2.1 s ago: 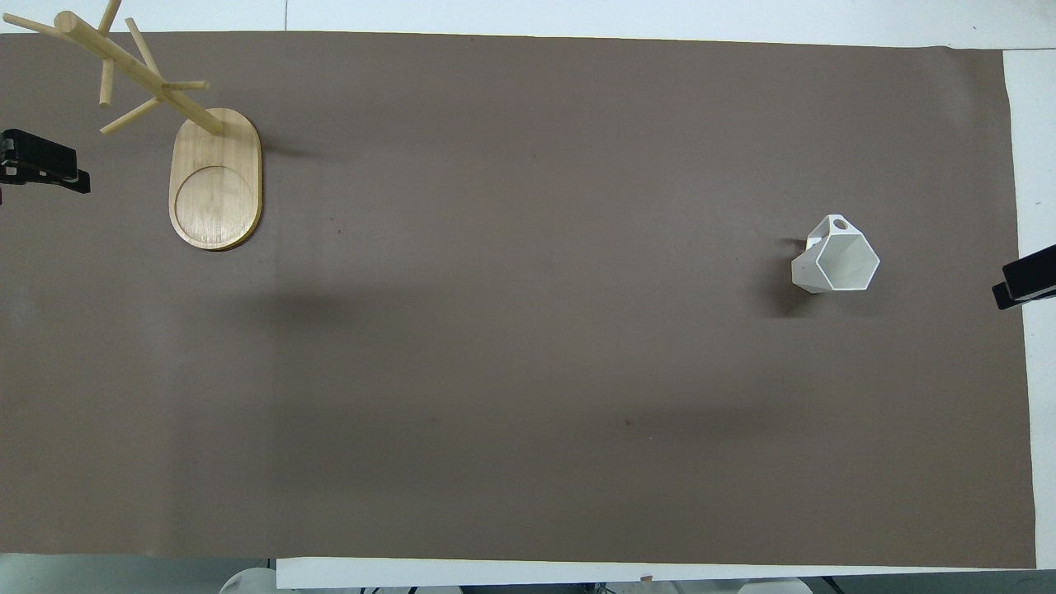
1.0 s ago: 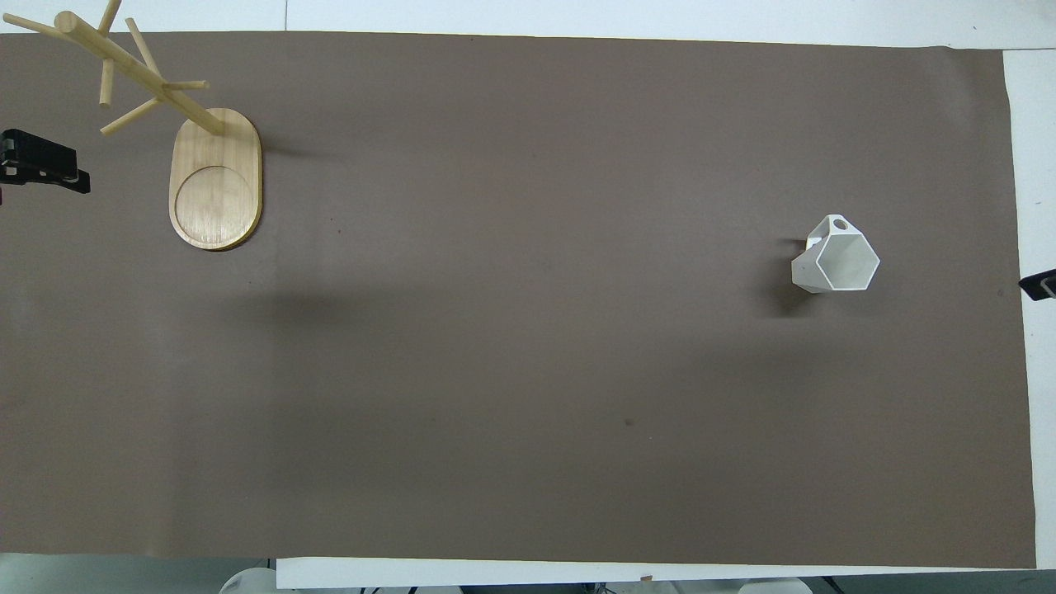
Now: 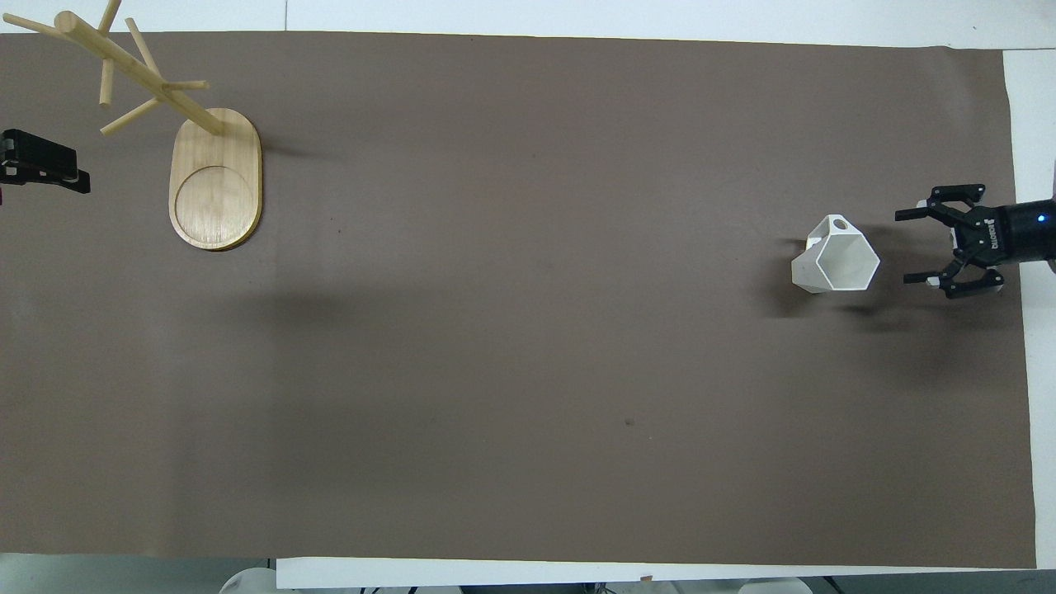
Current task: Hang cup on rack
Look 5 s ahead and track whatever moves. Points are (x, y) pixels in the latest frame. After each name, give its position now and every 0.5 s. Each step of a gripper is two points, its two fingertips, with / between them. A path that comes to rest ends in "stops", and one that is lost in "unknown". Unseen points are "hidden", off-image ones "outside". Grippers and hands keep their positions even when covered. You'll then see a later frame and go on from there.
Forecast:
white faceted cup: (835, 256) (835, 256) (835, 256) (834, 256) (832, 256) (813, 260) (675, 194) (579, 189) (515, 194) stops
robot's left gripper: (78, 182)/outside (78, 182)/outside (78, 182)/outside (78, 182)/outside (80, 181)/outside (91, 182)/(8, 192) (178, 164)/(96, 173) (397, 169)/(326, 197) (474, 183)/(410, 222) (505, 203)/(455, 239) (487, 217)/(484, 219)
robot's right gripper: (893, 217)/(901, 274) (854, 243)/(863, 300) (836, 237)/(845, 294) (819, 238)/(830, 295) (804, 244)/(817, 300) (781, 251)/(794, 296) (643, 189)/(654, 237) (515, 183)/(518, 234) (501, 188)/(503, 239) stops

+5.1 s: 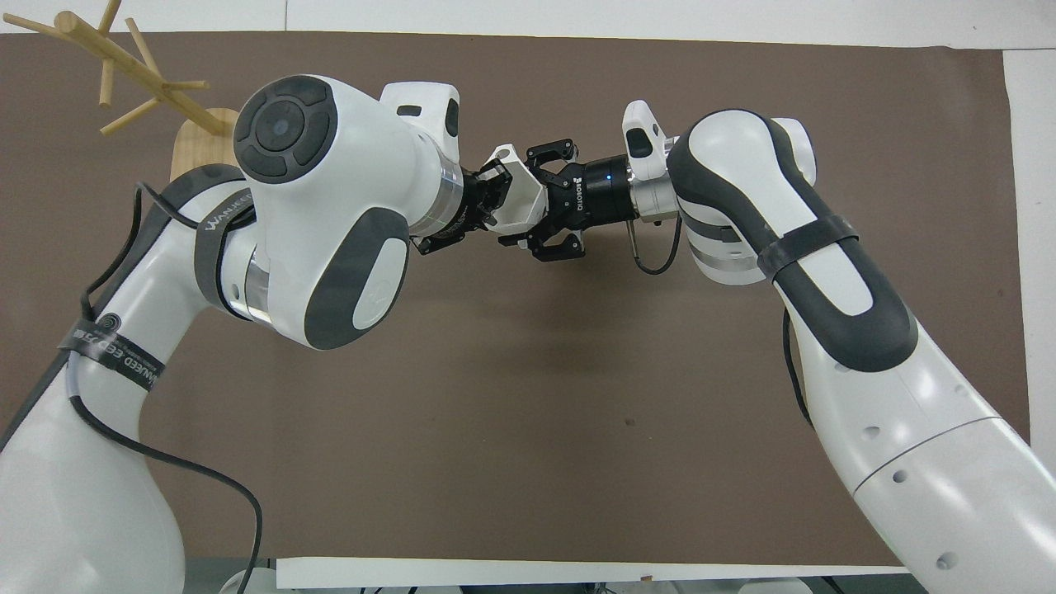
white faceted cup: (510, 191) (505, 187) (433, 152) (324, 108) (280, 100) (253, 97) (237, 104) (224, 109) (219, 113) (209, 115) (206, 115)
robot's left gripper: (487, 217)/(484, 219) (482, 211)/(480, 213) (427, 178)/(424, 180) (274, 127)/(272, 129) (262, 132)/(260, 135) (238, 130)/(237, 133) (228, 136)/(227, 139) (215, 140)/(214, 143) (197, 111)/(195, 145) (181, 89)/(180, 152) (184, 103)/(180, 170)
robot's right gripper: (501, 184)/(503, 236) (535, 166)/(538, 230) (735, 187)/(746, 246) (897, 181)/(887, 239) (1040, 197)/(981, 252) outside/(1009, 271) outside/(1013, 272) outside/(1019, 282) outside/(1012, 283) stops

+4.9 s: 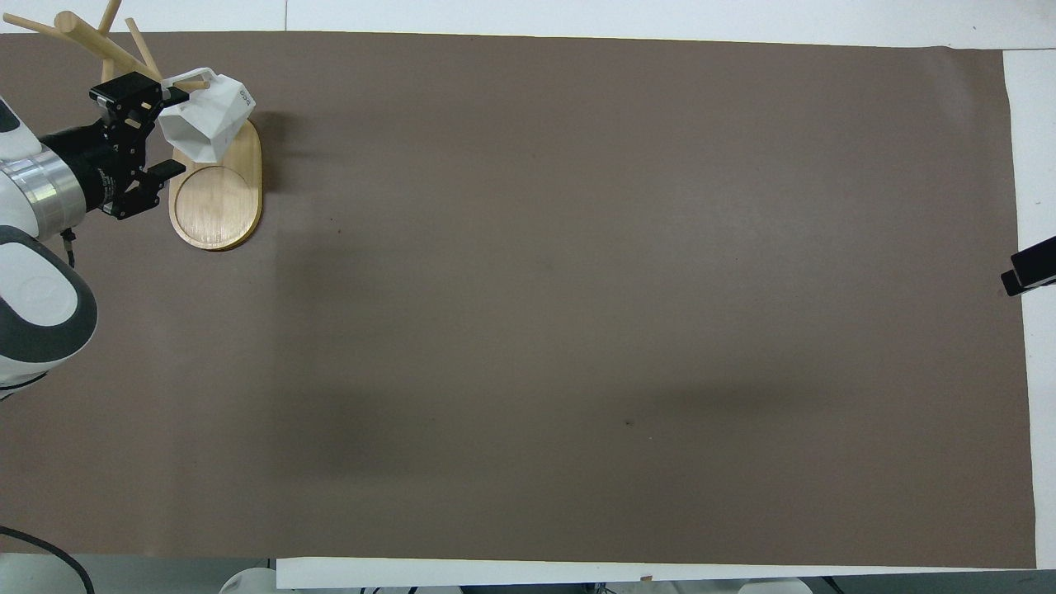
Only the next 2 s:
robot's left gripper: (175, 92)/(174, 159) (189, 126)/(164, 187) (130, 155)/(80, 211) (79, 189)/(12, 233) (27, 220)/outside

